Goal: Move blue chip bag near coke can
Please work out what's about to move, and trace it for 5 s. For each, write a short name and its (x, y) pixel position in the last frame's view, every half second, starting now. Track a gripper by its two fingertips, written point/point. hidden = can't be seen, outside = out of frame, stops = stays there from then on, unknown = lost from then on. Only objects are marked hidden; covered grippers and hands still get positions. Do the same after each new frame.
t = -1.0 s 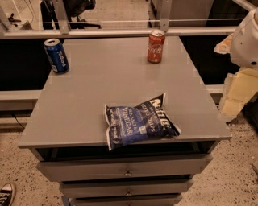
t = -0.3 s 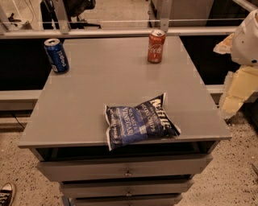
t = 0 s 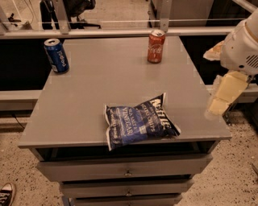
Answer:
blue chip bag: (140, 122) (140, 122) (140, 123) (139, 124) (139, 125) (141, 121) (146, 112) (152, 102) (158, 95) (162, 85) (167, 76)
robot gripper: (204, 56)/(209, 117) (179, 68)/(180, 126) (160, 82)/(160, 131) (144, 95)/(143, 134) (129, 109)/(127, 137) (131, 109)/(128, 125) (136, 100)/(134, 112) (143, 89)/(141, 99) (150, 80)/(148, 90) (153, 71)/(152, 82) (158, 63)/(159, 73)

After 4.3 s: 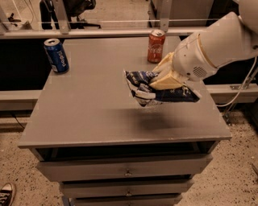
blue chip bag: (160, 88) (165, 79) (170, 70) (174, 64) (177, 61) (178, 56) (176, 56) (173, 58) (171, 60) (169, 65) (169, 66)
robot gripper: (151, 74)/(150, 85) (157, 66)/(157, 76) (162, 58)/(163, 67) (166, 53)/(169, 62) (169, 50)/(173, 59) (170, 46)/(174, 55) (168, 45)/(173, 56) (165, 46)/(170, 60) (162, 47)/(168, 64) (161, 32)/(173, 71) (164, 23)/(177, 70)

